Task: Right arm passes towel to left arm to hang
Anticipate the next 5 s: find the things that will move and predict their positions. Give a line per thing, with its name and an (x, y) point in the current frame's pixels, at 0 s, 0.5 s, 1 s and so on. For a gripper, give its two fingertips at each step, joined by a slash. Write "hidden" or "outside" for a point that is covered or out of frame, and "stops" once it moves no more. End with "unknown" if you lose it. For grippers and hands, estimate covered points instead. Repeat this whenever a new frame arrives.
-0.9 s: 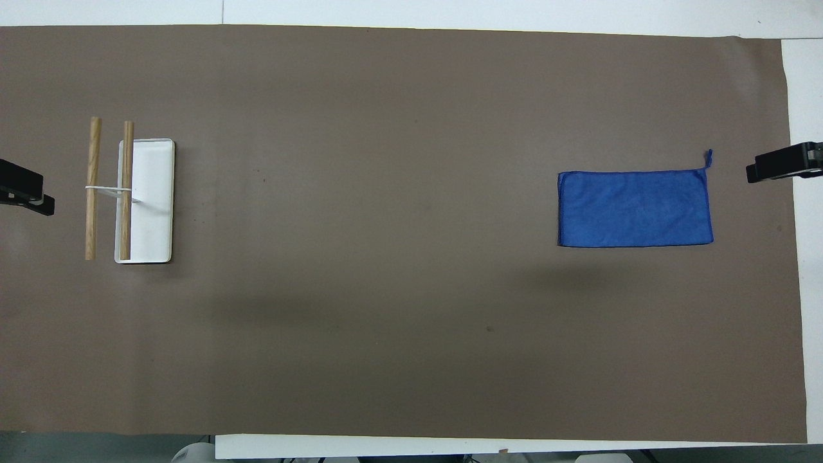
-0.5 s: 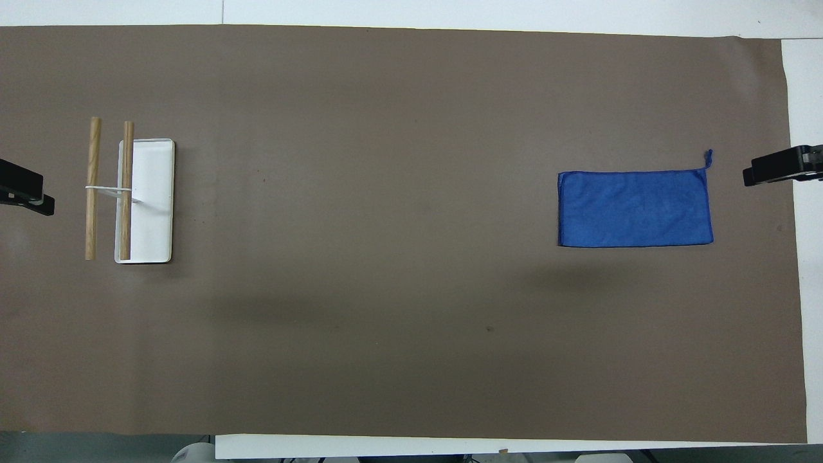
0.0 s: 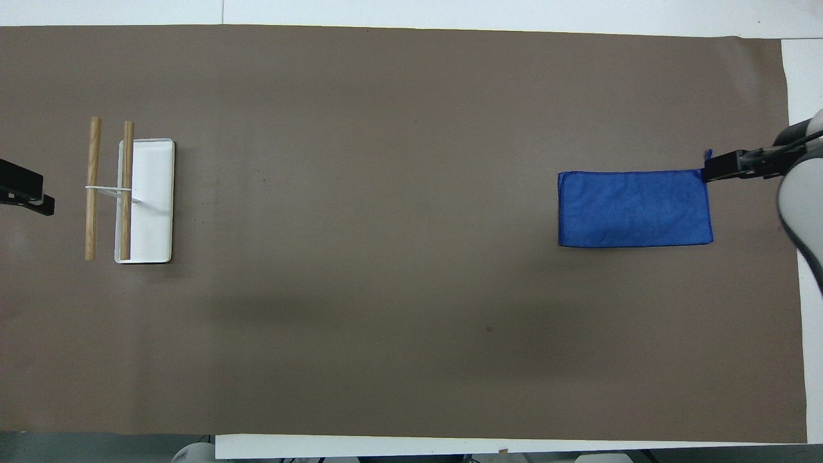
blue towel: (635, 208) (635, 208) (635, 208) (636, 208) (624, 210) (551, 217) (407, 213) (279, 208) (244, 213) stops
robot's left gripper: (44, 205)/outside (44, 205)/outside (44, 205)/outside (44, 205)/outside (44, 205)/outside (42, 209)/outside (112, 172)/(65, 223) (205, 164)/(202, 227) (213, 175)/(220, 236) (226, 196)/(230, 219) (229, 206)/(229, 208)
robot's right gripper: (769, 171)/(711, 175) (697, 185)/(650, 191) (679, 203)/(636, 210) (667, 205)/(646, 209) (649, 208)/(647, 208) (583, 202)/(580, 201) (418, 199)/(416, 196) (290, 193)/(289, 189) (266, 202)/(265, 198) stops

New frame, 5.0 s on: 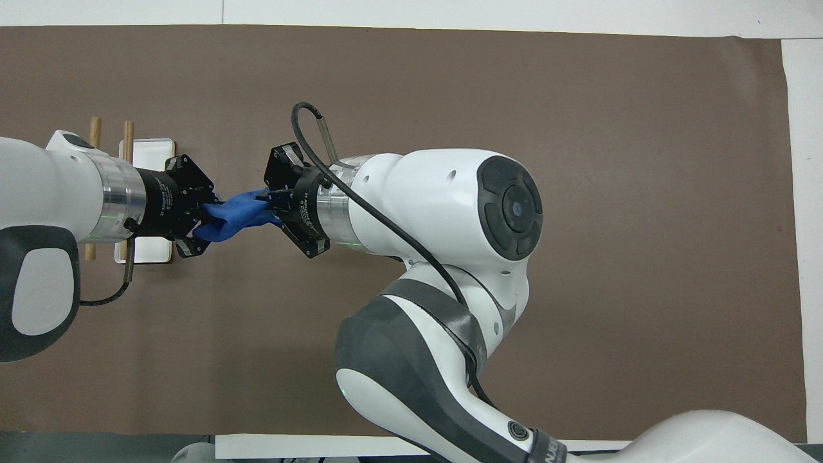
blue towel: (239, 213) (238, 214) (185, 200) (144, 188) (123, 190) (107, 179) (90, 169) (102, 178) (111, 182) (119, 185) (123, 186)
robot's left gripper: (229, 206)/(229, 208) (227, 201)/(227, 203) (181, 182)/(180, 183) (113, 169)/(113, 170) (91, 164)/(90, 165) (54, 141)/(54, 142) (22, 131)/(22, 133) (31, 152)/(31, 154) (41, 167)/(40, 171) (8, 144)/outside outside
robot's right gripper: (266, 202)/(265, 198) (289, 225)/(267, 176) (443, 201)/(392, 171) (645, 172)/(585, 165) (792, 170)/(724, 171) (782, 178)/(715, 177) (768, 177)/(700, 176) stops

